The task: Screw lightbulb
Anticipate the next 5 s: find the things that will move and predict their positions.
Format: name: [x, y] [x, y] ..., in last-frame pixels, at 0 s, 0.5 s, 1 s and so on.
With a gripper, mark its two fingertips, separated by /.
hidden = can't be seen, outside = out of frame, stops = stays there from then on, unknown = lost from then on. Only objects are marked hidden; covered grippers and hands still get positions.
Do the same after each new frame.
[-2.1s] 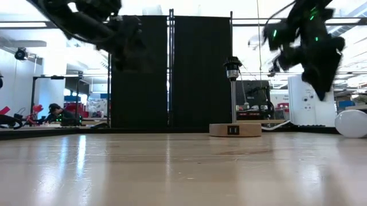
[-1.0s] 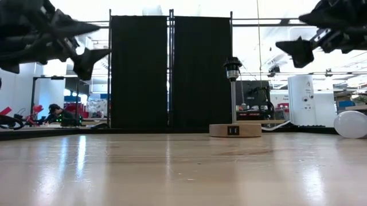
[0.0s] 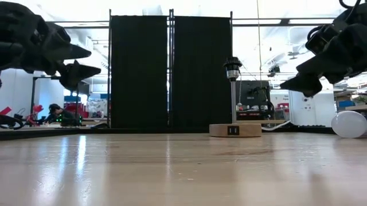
robot's left gripper: [103, 65]/[95, 51] [104, 85]/[97, 72] [101, 101]/[95, 91] [99, 110]/[93, 101] [97, 114]/[91, 106] stops

